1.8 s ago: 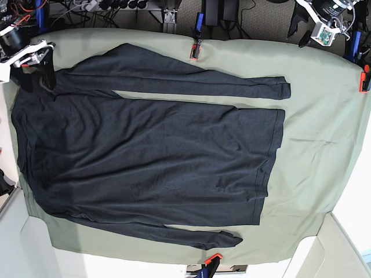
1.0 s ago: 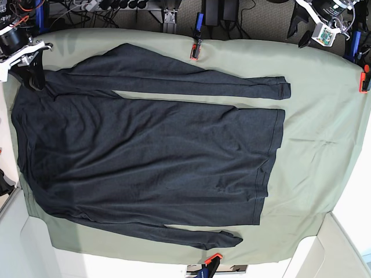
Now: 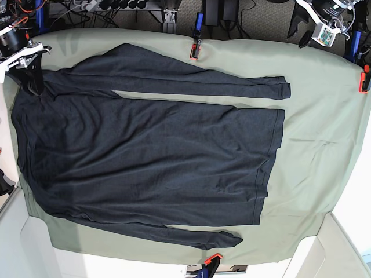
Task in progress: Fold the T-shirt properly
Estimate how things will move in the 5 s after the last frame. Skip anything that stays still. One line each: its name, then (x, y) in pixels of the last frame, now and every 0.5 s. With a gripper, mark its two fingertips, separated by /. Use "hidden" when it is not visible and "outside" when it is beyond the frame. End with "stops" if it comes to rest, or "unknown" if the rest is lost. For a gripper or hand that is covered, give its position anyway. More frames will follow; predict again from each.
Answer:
robot's left gripper: (294, 46)/(282, 38) (294, 46)/(282, 38) (294, 46)/(282, 38) (294, 46)/(282, 38) (294, 44)/(282, 36) (295, 79)/(277, 67) (296, 90)/(280, 82) (275, 85)/(259, 75) (275, 90)/(259, 81) (275, 90)/(259, 80) (266, 84)/(265, 83)
robot's right gripper: (33, 92)/(27, 93) (37, 90)/(32, 90) (38, 90)/(35, 90) (36, 92)/(33, 92) (45, 85)/(24, 86) (12, 90)/outside (16, 86)/(1, 80) (24, 89)/(9, 83) (39, 91)/(22, 87) (35, 93)/(17, 91) (24, 90)/(23, 90)

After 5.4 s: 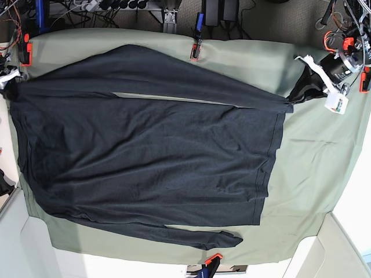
dark navy long-sleeved T-shirt: (143, 149) (144, 159) (145, 165) (145, 167) (145, 167) (145, 167) (145, 168) (145, 175) (145, 180) stops
robot's left gripper: (287, 100)/(286, 99) (295, 124)/(294, 123) (282, 139)/(281, 139) (286, 128)/(273, 121) (278, 118)/(263, 110) (276, 123)/(261, 117) (274, 119)/(272, 118) (291, 126)/(290, 125) (284, 158)/(283, 158) (281, 174)/(276, 171) (283, 185)/(272, 179)
robot's right gripper: (7, 97)/(7, 97) (2, 122)/(1, 122) (14, 144)/(14, 144) (24, 142)/(14, 136) (19, 123)/(9, 118) (15, 117)/(5, 111) (12, 117)/(11, 117) (0, 125)/outside (5, 144)/(5, 144) (16, 150)/(15, 149) (16, 161)/(6, 156)

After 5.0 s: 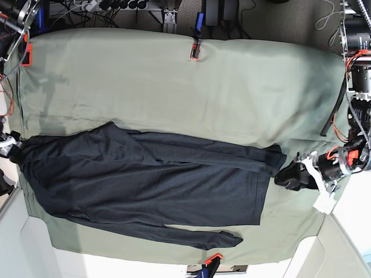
dark navy long-sleeved T-shirt: (144, 181) (144, 181) (144, 181) (144, 181) (144, 182) (150, 171) (160, 147) (164, 130) (164, 121) stops
robot's left gripper: (283, 185)/(272, 179) (269, 150)/(258, 146) (269, 145)/(258, 145) (266, 168)/(255, 171) (258, 168)/(257, 168) (279, 155)/(277, 155) (307, 111)/(305, 111) (309, 96)/(308, 96) (315, 96)/(307, 93) (320, 102)/(309, 99) (329, 126)/(318, 121)
robot's right gripper: (16, 161)/(6, 156) (33, 141)/(25, 135) (40, 152)/(32, 145) (41, 154)/(33, 146) (36, 147)/(36, 147) (27, 140)/(27, 140) (28, 101)/(28, 101) (25, 66)/(24, 66) (21, 65)/(11, 63) (25, 77)/(12, 76) (9, 127)/outside

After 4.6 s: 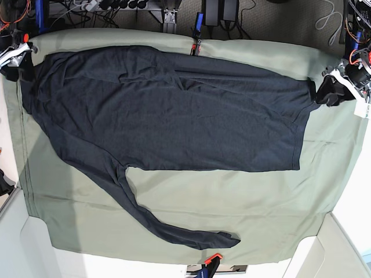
dark navy long-sleeved T-shirt: (163, 119) (163, 119) (163, 119) (163, 119) (163, 119) (164, 121) (164, 116) (161, 107) (159, 103) stops
robot's left gripper: (323, 105)/(312, 102) (323, 130)/(312, 124) (315, 159)/(304, 156) (296, 164)/(285, 161) (282, 162)/(280, 162) (291, 176)/(290, 175) (294, 163)/(293, 162) (294, 130)/(293, 129) (296, 125)/(284, 114) (291, 123)/(279, 112) (291, 123)/(279, 112)
robot's right gripper: (24, 81)/(11, 80) (10, 140)/outside (47, 158)/(36, 155) (48, 158)/(37, 155) (63, 151)/(51, 149) (53, 156)/(52, 156) (48, 143)/(48, 143) (41, 115)/(41, 115) (55, 105)/(37, 107) (83, 161)/(64, 162) (108, 164)/(100, 165)

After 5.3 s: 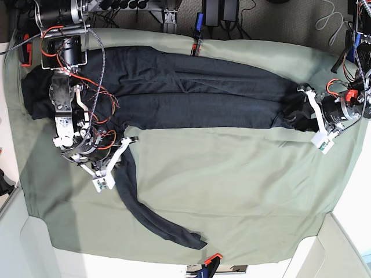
dark navy long-sleeved T-shirt: (160, 103) (163, 100) (163, 99) (163, 98) (163, 98) (163, 98) (165, 96) (168, 92) stops
robot's left gripper: (291, 126)/(279, 115) (282, 138)/(271, 125) (258, 149)/(244, 135) (199, 177)/(185, 166) (171, 170)/(156, 162) (152, 163)/(151, 163) (177, 166)/(176, 166) (206, 107)/(205, 105) (210, 87)/(204, 76) (215, 149)/(199, 134) (211, 141)/(195, 129)
robot's right gripper: (116, 166)/(115, 166) (136, 125)/(135, 126) (152, 92)/(131, 103) (105, 107)/(83, 112) (77, 99)/(56, 101) (78, 94)/(57, 96) (78, 94)/(57, 97) (77, 95)/(56, 98) stops

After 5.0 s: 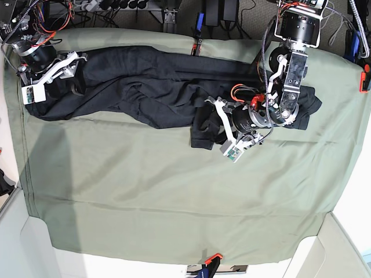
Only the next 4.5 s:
dark navy long-sleeved T-shirt: (168, 92) (170, 92) (171, 92) (170, 91) (169, 90) (169, 90) (169, 90) (168, 90) (168, 91) (180, 95)
robot's left gripper: (211, 141)/(195, 129) (199, 139)/(198, 138) (249, 153)/(248, 153) (294, 121)/(293, 121) (325, 121)/(308, 116) (332, 117)/(323, 120) (307, 109)/(299, 112) (293, 105)/(286, 106) (278, 107)/(268, 106) (279, 116)/(277, 116)

